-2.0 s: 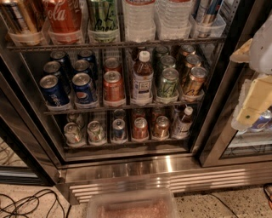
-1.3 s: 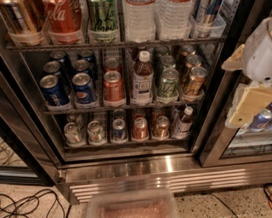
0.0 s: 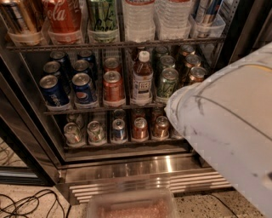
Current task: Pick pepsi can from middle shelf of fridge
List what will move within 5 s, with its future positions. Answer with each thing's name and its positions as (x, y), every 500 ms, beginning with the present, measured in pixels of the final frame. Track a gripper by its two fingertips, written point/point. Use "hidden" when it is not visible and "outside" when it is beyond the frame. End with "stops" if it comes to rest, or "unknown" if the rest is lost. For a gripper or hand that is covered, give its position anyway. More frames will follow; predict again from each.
robot gripper with yellow fingers: (185, 123)/(184, 92) (182, 120)/(180, 93) (171, 118)/(171, 94) (157, 115)/(159, 96) (143, 112)/(147, 98) (127, 111)/(132, 99) (111, 110)/(118, 101) (108, 108)/(114, 101) (100, 105)/(104, 102) (96, 104)/(101, 101) (93, 102)/(98, 100)

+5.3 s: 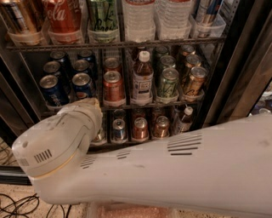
robot gripper with yellow fingers: (90, 101)/(96, 100) (93, 98)/(99, 97) (91, 96)/(97, 95) (88, 94)/(94, 94) (84, 92)/(91, 92) (83, 90)/(89, 89) (78, 89)/(85, 88) (75, 89)/(81, 88) (75, 89)/(81, 88) (72, 91)/(84, 88) (67, 92)/(88, 87)

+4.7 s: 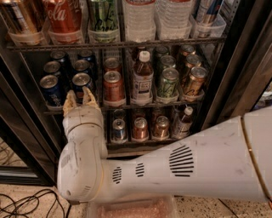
blue Pepsi can: (85, 89) (85, 89) (85, 89) (85, 89) (85, 89) (85, 89) (85, 89) (84, 88) (83, 87) (82, 85) (81, 84)
robot gripper with yellow fingers: (71, 91)/(85, 87) (66, 93)/(88, 87) (63, 94)/(87, 88) (63, 95)/(90, 88) (64, 95)/(92, 88) (66, 89)/(96, 81) (67, 85)/(97, 77) (68, 83)/(95, 77) (67, 81)/(93, 75) (66, 79)/(92, 73) (65, 77)/(92, 70)

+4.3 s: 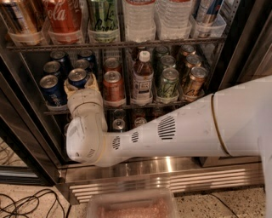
blue Pepsi can: (82, 86) (81, 84) (80, 83) (79, 83) (77, 83) (77, 84) (78, 86) (87, 89) (95, 90) (102, 91) (109, 91)
blue Pepsi can: (85, 76) hidden hidden hidden hidden hidden hidden (84, 89) stops
blue Pepsi can: (88, 66) (88, 67) (87, 68) (87, 70) (87, 72) (87, 73) stops
robot gripper with yellow fingers: (66, 80)/(92, 73) (65, 78)/(92, 71) (64, 76)/(92, 69) (62, 75)/(91, 68) (59, 74)/(88, 68) (59, 75)/(89, 68) (60, 77)/(89, 69) (71, 77)/(100, 73) (80, 76)/(108, 75) (88, 76)/(116, 77) (97, 75)/(123, 80)

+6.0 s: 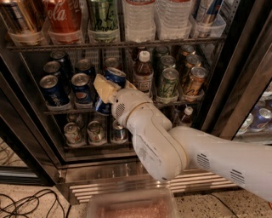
blue Pepsi can: (109, 91) (109, 91) (109, 91) (109, 91) (109, 91) (111, 91) (113, 81) (114, 82) (117, 86) (121, 91) (125, 95)
robot gripper with yellow fingers: (97, 75)/(123, 80) (97, 75)/(123, 80) (97, 75)/(123, 80) (97, 75)/(123, 80) (97, 75)/(123, 80) (100, 75)/(126, 82) (103, 63)/(128, 74) (104, 64)/(128, 76) (108, 67)/(131, 80) (114, 71)/(135, 86) (119, 76)/(139, 91)

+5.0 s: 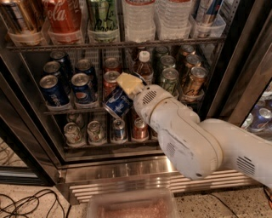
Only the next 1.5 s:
blue Pepsi can: (125, 95) (126, 94) (124, 97) (123, 110)
robot gripper with yellow fingers: (119, 76)/(139, 91) (122, 74)/(140, 91) (122, 75)/(138, 93) (121, 87)/(137, 106)

